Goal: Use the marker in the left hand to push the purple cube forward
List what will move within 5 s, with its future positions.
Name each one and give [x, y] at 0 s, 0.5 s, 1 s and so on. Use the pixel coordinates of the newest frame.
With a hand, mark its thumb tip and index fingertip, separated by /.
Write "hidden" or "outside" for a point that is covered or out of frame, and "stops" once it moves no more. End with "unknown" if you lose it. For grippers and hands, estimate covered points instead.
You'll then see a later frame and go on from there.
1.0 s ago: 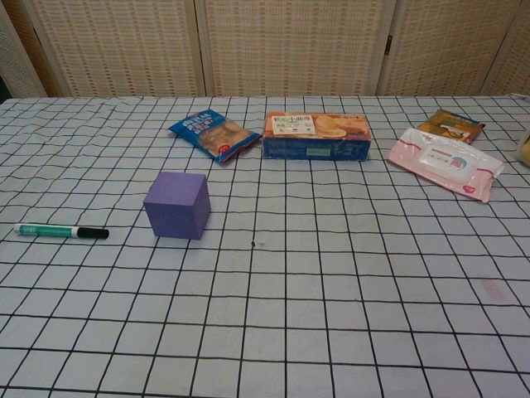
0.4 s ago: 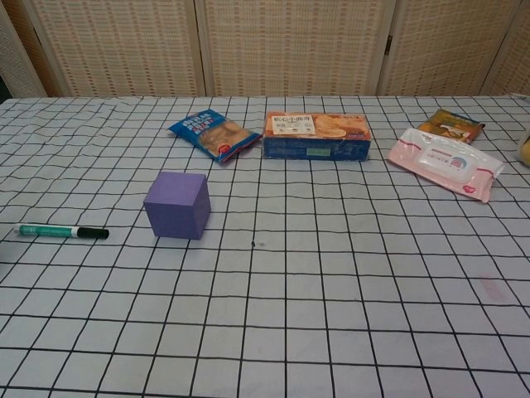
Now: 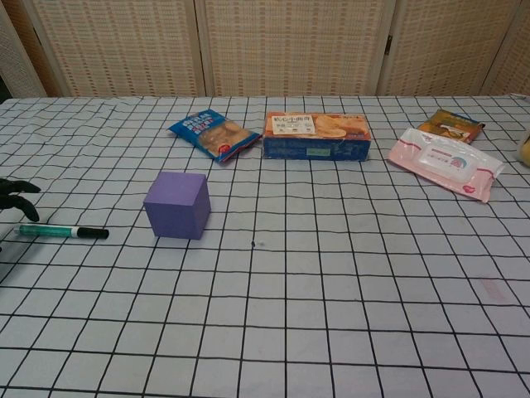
green marker with black cap: [61, 231] [66, 231] [61, 232] [61, 233] [58, 228] [55, 215] [49, 195] [41, 190] [54, 193] [92, 192] [123, 203]
purple cube: [178, 205] [178, 205] [178, 205] [178, 205] [178, 205] [178, 205] [178, 205] [178, 205] [178, 205] [180, 205] [193, 204]
five-fingered robot hand: [1, 249]/[36, 220] [41, 240]/[66, 220] [48, 234]/[59, 224] [48, 240]/[61, 226] [45, 233]/[54, 221] [42, 223]/[35, 212] [35, 207]/[12, 200] [25, 204]/[2, 197] [37, 204]/[16, 192] [77, 199]/[61, 185] [108, 208]/[92, 194]

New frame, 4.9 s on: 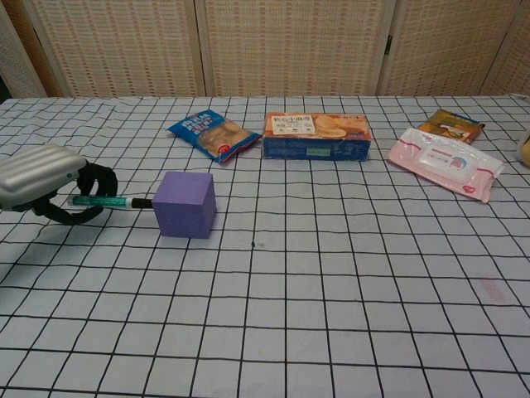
green marker with black cap: [116, 202] [153, 203] [186, 203] [217, 198] [238, 190] [251, 184] [253, 177] [208, 164] [88, 204] [91, 229] [91, 231]
purple cube: [185, 204] [223, 202] [254, 199] [278, 189] [291, 180] [297, 173] [301, 171] stops
five-fingered robot hand: [101, 208]/[84, 194] [138, 209]/[122, 195] [171, 209]/[155, 194] [202, 203]/[192, 189] [222, 196]/[217, 183] [236, 190]/[230, 177] [237, 184]/[228, 172] [193, 173]/[171, 160] [75, 213]/[54, 202] [71, 239]/[73, 225] outside

